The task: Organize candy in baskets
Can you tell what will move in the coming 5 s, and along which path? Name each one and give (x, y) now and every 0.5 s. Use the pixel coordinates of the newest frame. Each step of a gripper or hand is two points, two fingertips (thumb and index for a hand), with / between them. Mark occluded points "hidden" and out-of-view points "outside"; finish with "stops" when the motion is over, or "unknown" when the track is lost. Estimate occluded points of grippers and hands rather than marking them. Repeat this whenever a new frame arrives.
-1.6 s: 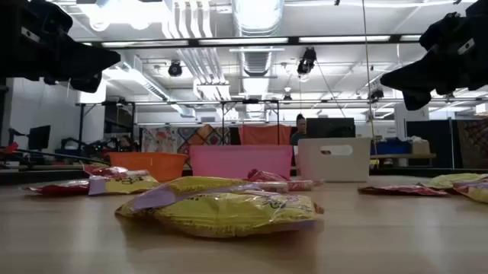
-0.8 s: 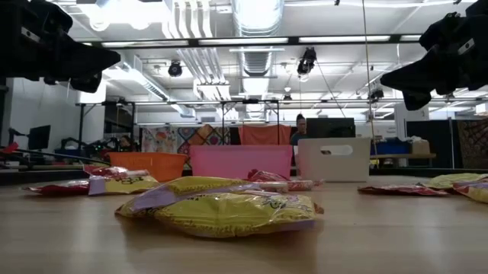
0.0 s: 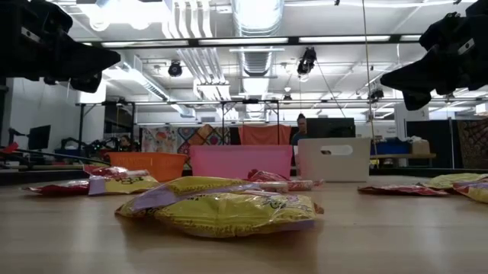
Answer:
robot's left gripper: (118, 60)/(118, 60) (118, 60)/(118, 60) (118, 60)/(118, 60) (113, 14)/(113, 14) (132, 18)/(132, 18) (159, 14)/(159, 14) (171, 50)/(171, 50) (171, 49)/(171, 49) (172, 48)/(172, 48) stops
robot's right gripper: (382, 95)/(381, 96) (382, 95)/(381, 96) (382, 95)/(381, 96) (373, 53)/(372, 55) (376, 25)/(375, 28) (359, 54)/(359, 56) (349, 96)/(349, 97) (346, 110)/(345, 111) (320, 134)/(318, 134) (301, 163)/(295, 158) (304, 188)/(300, 184)

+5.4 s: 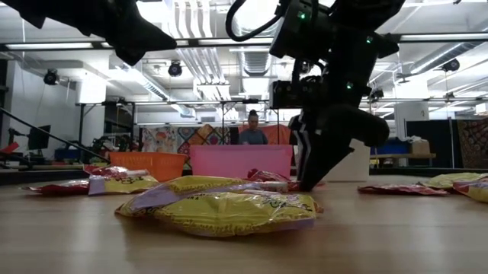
red and white candy roll: (300, 186) (305, 185) (309, 185) (311, 185) (311, 185) (311, 184) (308, 163) (308, 140) (318, 136) (324, 135) hidden
robot's left gripper: (174, 46)/(174, 46) (176, 43)/(176, 43) (177, 41)/(177, 41) (176, 42)/(176, 42) (176, 42)/(176, 42) (176, 42)/(176, 42) (177, 41)/(177, 41) (178, 38)/(178, 38) (179, 29)/(179, 29) stops
robot's right gripper: (303, 194)/(301, 193) (308, 173)/(308, 173) (306, 116)/(306, 116) (310, 135)/(307, 135) (319, 195)/(312, 189) (309, 192)/(309, 192) (305, 157)/(305, 157) (299, 125)/(299, 125) (309, 110)/(309, 110) (320, 138)/(320, 138) (317, 145)/(317, 143)

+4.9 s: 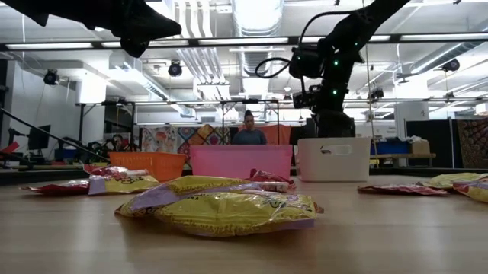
red and white candy roll: (128, 174) (128, 174) (128, 174) (128, 174) (128, 174) (129, 177) (127, 177) (119, 173) (109, 170) (104, 174) (99, 177)
yellow and purple candy packet: (124, 185) (124, 185) (124, 185) (124, 185) (124, 185) (132, 185) (136, 185) (126, 184) (110, 185) (105, 186) (100, 187)
red candy packet: (63, 188) (63, 188) (63, 188) (63, 188) (63, 188) (61, 188) (60, 188) (58, 188) (55, 189) stops
robot's left gripper: (179, 30)/(179, 30) (178, 39)/(178, 39) (181, 61)/(181, 61) (118, 117)/(111, 110) (104, 170)/(95, 168) (118, 181)/(113, 182) (119, 185)/(116, 186) (105, 174)/(105, 174) (88, 157)/(88, 157) (136, 158)/(133, 157) (128, 178)/(118, 174)
robot's right gripper: (318, 147)/(317, 145) (306, 124)/(307, 123) (299, 82)/(299, 87) (312, 65)/(309, 73) (307, 72)/(305, 76) (304, 76)/(303, 80) (315, 98)/(314, 101) (309, 100)/(308, 103) (293, 87)/(291, 90) (289, 84)/(288, 87) (288, 83)/(286, 85)

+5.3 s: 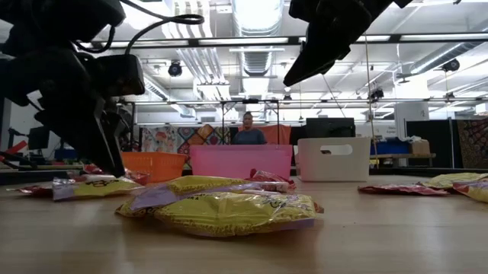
red and white candy roll: (96, 179) (95, 181) (95, 183) (96, 169) (109, 139) (130, 98) (167, 94) (194, 104) (207, 123) hidden (210, 140)
yellow and purple candy packet: (98, 188) (105, 187) (111, 185) (114, 171) (128, 132) (154, 76) (188, 78) (210, 95) (221, 125) (228, 139) hidden
robot's left gripper: (117, 173)/(107, 168) (112, 197)/(103, 200) (108, 204)/(107, 204) (113, 177)/(113, 177) (124, 121)/(124, 120) (166, 72)/(166, 72) (190, 84)/(190, 84) (223, 93)/(223, 93) (220, 126)/(220, 126) (231, 136)/(231, 136) (233, 148)/(232, 149)
robot's right gripper: (286, 82)/(285, 85) (284, 79)/(283, 82) (283, 78)/(282, 81) (283, 78)/(282, 81) (283, 78)/(282, 81) (283, 78)/(283, 82) (319, 92)/(318, 96) (322, 90)/(321, 95) (331, 94)/(330, 99) stops

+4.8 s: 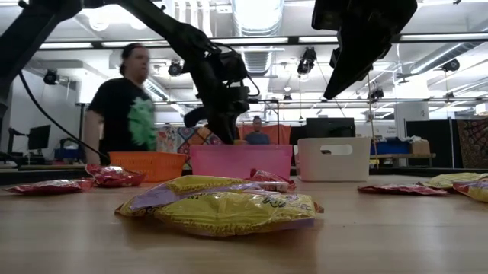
red and white candy roll: hidden (210, 140) hidden hidden hidden (192, 139) (190, 137) (187, 141) hidden hidden hidden
pink plastic basket: (241, 163) (241, 163) (241, 163) (241, 163) (241, 163) (241, 163) (241, 163) (241, 163) (234, 163) (228, 163) (228, 163)
human hand on the left: outside outside outside outside (417, 142)/(414, 144) (380, 83)/(375, 74) (395, 46)/(408, 52) (411, 40)/(422, 45) (398, 104)/(401, 110) (389, 169)/(385, 175) (423, 167)/(419, 174)
robot's left gripper: (232, 146)/(232, 146) (232, 150)/(229, 151) (221, 133)/(218, 131) (216, 152)/(212, 152) (222, 150)/(217, 151) (227, 150)/(220, 152) (227, 153)/(220, 155) (225, 157)/(218, 159) (213, 144)/(205, 142) (217, 134)/(219, 131) (215, 143)/(225, 143)
robot's right gripper: (329, 94)/(327, 98) (326, 92)/(324, 97) (324, 92)/(322, 96) (331, 92)/(329, 96) (341, 55)/(338, 60) (342, 59)/(339, 64) (343, 67)/(340, 71) (342, 67)/(339, 72) (341, 68)/(338, 72) (340, 67)/(337, 71) (345, 74)/(341, 77)

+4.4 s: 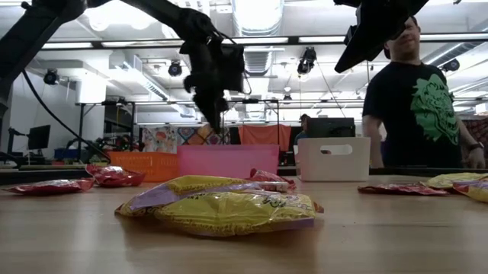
red and white candy roll: hidden hidden hidden hidden hidden hidden (202, 94) (140, 134) (124, 187) stops
human hand on the left: (383, 169)/(378, 175) (416, 168)/(412, 174) (449, 166)/(446, 173) (483, 165)/(480, 172) outside outside outside outside outside outside outside
robot's left gripper: (213, 131)/(210, 128) (217, 143)/(226, 142) (213, 163)/(224, 164) (212, 174)/(221, 175) (221, 173)/(222, 173) (230, 139)/(230, 139) (191, 93)/(191, 92) (130, 134)/(126, 133) (163, 114)/(155, 113) (156, 63)/(147, 58) (154, 13)/(148, 6)
robot's right gripper: (340, 67)/(338, 71) (345, 74)/(341, 77) (348, 76)/(344, 79) (349, 77)/(344, 80) (348, 77)/(344, 79) (348, 77)/(345, 80) (347, 78)/(344, 82) (338, 72)/(336, 77) (325, 58)/(324, 64) (379, 101)/(381, 106) (432, 118)/(434, 121)

